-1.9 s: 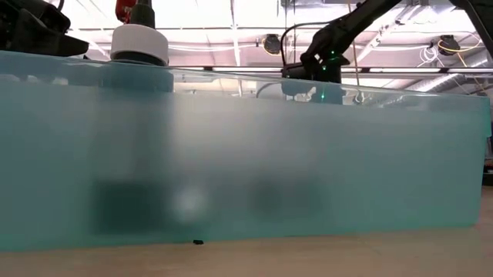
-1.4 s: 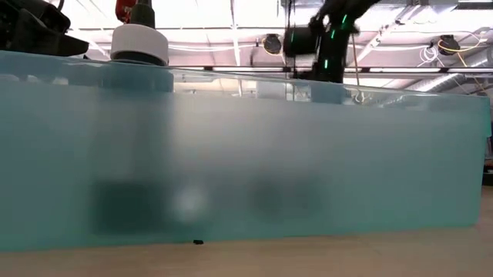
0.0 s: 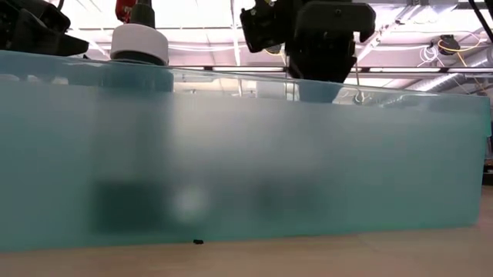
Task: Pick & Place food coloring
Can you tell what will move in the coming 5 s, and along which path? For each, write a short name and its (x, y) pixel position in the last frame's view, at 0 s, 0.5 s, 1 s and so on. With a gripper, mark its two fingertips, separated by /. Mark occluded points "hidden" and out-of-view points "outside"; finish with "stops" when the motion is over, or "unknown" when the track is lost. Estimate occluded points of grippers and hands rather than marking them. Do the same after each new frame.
food coloring bottle with purple cap: hidden hidden hidden hidden hidden hidden hidden hidden hidden (334, 55) (355, 136)
robot's right gripper: (311, 126)/(308, 124) (305, 130)/(304, 128) (304, 103)/(311, 105) (353, 56)/(367, 59) (368, 114)/(383, 114) (371, 139)/(386, 139) (365, 140)/(376, 141) (357, 121)/(362, 123) outside (329, 42)/(322, 52) (356, 119)/(346, 121)

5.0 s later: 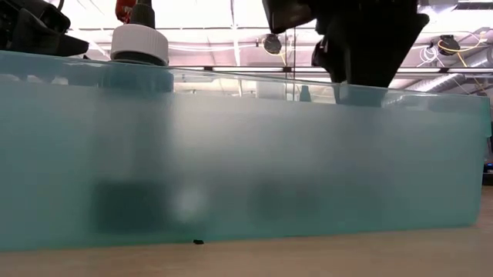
robot's right gripper: (356, 119)/(346, 121) (357, 119)/(347, 123) outside outside/(406, 4) outside/(386, 16) (414, 10)/(385, 33) (418, 20)/(386, 39) (418, 28)/(387, 46) stops

